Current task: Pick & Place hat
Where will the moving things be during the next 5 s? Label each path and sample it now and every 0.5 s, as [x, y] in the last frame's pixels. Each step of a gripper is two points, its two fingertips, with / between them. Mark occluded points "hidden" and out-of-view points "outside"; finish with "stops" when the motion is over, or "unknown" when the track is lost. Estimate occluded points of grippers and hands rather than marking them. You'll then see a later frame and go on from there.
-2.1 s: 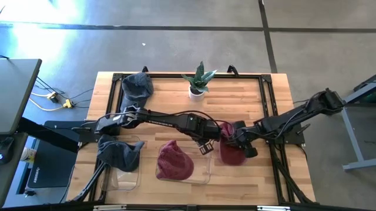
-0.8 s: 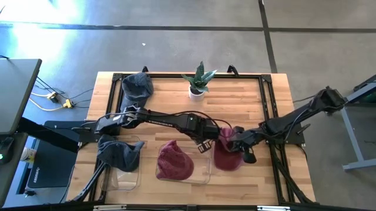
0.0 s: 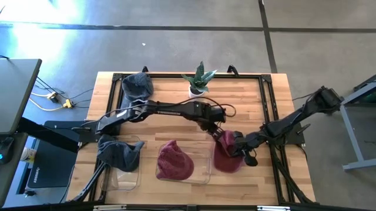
maroon cap: [228, 151] [229, 152] [230, 152] [230, 152] [230, 152] [228, 147] [233, 126] [229, 131] stops
robot's left gripper: [209, 128]/[212, 131] [208, 128]/[211, 131] [198, 139]/[200, 143] [190, 136]/[191, 141] [190, 132]/[191, 137] [187, 122]/[189, 127] [184, 106]/[186, 110] [185, 110]/[186, 114] [185, 119]/[187, 123] [208, 129]/[210, 134] [211, 129]/[213, 132]
robot's right gripper: [231, 157]/[231, 157] [229, 160]/[228, 156] [241, 173]/[237, 163] [250, 160]/[246, 151] [249, 153]/[246, 144] [241, 148]/[241, 148] [245, 141]/[246, 140] [221, 147]/[225, 147] [226, 138]/[230, 135] [237, 136]/[239, 131] [241, 133]/[242, 133]

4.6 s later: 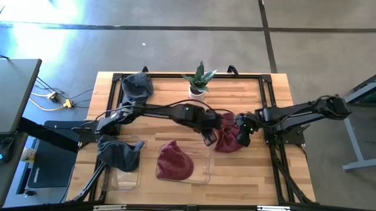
maroon cap: [229, 133] [230, 133] [231, 134] [231, 135] [231, 136] [233, 137] [234, 136] [230, 133] [224, 130] [224, 126] [229, 120]
robot's left gripper: [207, 127]/[210, 131] [215, 131]/[218, 134] [216, 127]/[221, 130] [219, 130]/[222, 132] [214, 126]/[217, 128] [219, 132]/[223, 134] [225, 134]/[225, 134] [215, 127]/[215, 127] [210, 125]/[210, 125] [212, 122]/[212, 122] [217, 115]/[217, 115]
robot's right gripper: [237, 137]/[239, 131] [241, 134]/[241, 133] [241, 136]/[241, 136] [242, 140]/[242, 140] [241, 141]/[242, 141] [241, 141]/[241, 141] [241, 143]/[242, 142] [238, 146]/[238, 146] [232, 139]/[234, 137] [233, 135]/[233, 131] [227, 132]/[227, 131]

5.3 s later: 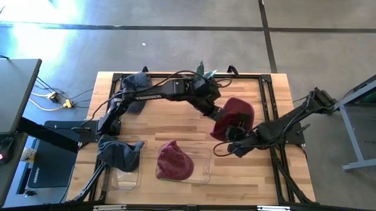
maroon cap: [233, 120] [233, 119] [233, 115] [232, 114] [233, 115] [233, 127] [235, 139] [242, 150] [242, 153] [239, 151] [235, 149]
robot's left gripper: [221, 119]/[221, 119] [219, 117]/[219, 117] [218, 112]/[218, 112] [218, 110]/[218, 110] [218, 111]/[218, 111] [218, 112]/[219, 113] [219, 110]/[221, 114] [230, 132]/[226, 141] [241, 130]/[236, 146] [239, 138]/[235, 152] [240, 140]/[237, 150]
robot's right gripper: [227, 128]/[227, 127] [229, 132]/[229, 132] [238, 159]/[233, 150] [231, 141]/[228, 132] [233, 127]/[231, 121] [231, 140]/[230, 140] [238, 149]/[238, 149] [244, 152]/[244, 152] [242, 153]/[242, 153] [241, 151]/[240, 150] [240, 150]/[240, 150]

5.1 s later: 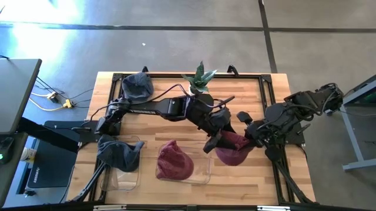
maroon cap: [234, 148] [233, 148] [213, 155] [206, 151] [202, 156] [193, 159] [189, 158] [191, 161] [189, 163] stops
robot's left gripper: [240, 141]/[237, 150] [237, 145]/[237, 146] [228, 149]/[228, 149] [222, 143]/[222, 143] [204, 149]/[204, 149] [198, 151]/[198, 151] [202, 152]/[202, 152] [190, 158]/[190, 158] [181, 165]/[183, 165] [181, 162]/[184, 162] [179, 166]/[179, 166]
robot's right gripper: [240, 150]/[240, 150] [240, 147]/[237, 143] [241, 136]/[240, 129] [257, 120]/[255, 111] [262, 120]/[260, 111] [261, 121]/[259, 112] [258, 122]/[256, 113] stops

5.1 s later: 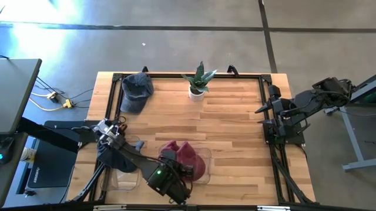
robot's left gripper: [179, 165]/[180, 165] [172, 163]/[180, 165] [199, 162]/[199, 162] [182, 159]/[182, 159] [184, 148]/[184, 148] [182, 110]/[186, 113] [165, 96]/[171, 102] [135, 104]/[138, 111] [130, 110]/[133, 117] [131, 108]/[133, 119] [136, 106]/[135, 117]
robot's right gripper: [258, 123]/[256, 114] [260, 125]/[257, 116] [261, 123]/[258, 115] [261, 123]/[258, 114] [261, 122]/[258, 113] [257, 118]/[255, 110] [252, 109]/[252, 101] [246, 103]/[248, 96] [242, 105]/[244, 97] stops

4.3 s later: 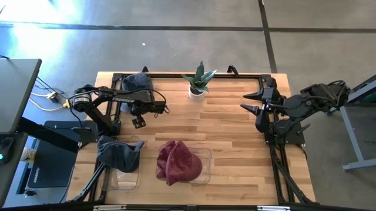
dark blue cap: [136, 93] [136, 93] [136, 93] [138, 89] [140, 86] [157, 87] [194, 104] [220, 130] [235, 140] [234, 139] [228, 137]
robot's left gripper: [130, 107]/[133, 118] [136, 105]/[135, 116] [136, 105]/[135, 116] [131, 96]/[130, 107] [126, 97]/[126, 99] [140, 87]/[140, 88] [158, 95]/[158, 95] [199, 123]/[199, 123] [215, 136]/[215, 136] [213, 135]/[214, 135] [208, 121]/[212, 123]
robot's right gripper: [242, 106]/[244, 98] [242, 105]/[244, 98] [242, 105]/[244, 98] [242, 109]/[243, 101] [242, 107]/[244, 100] [242, 108]/[244, 100] [249, 107]/[250, 99] [261, 103]/[261, 95] [258, 113]/[258, 105] [258, 113]/[257, 106] [255, 116]/[255, 109]

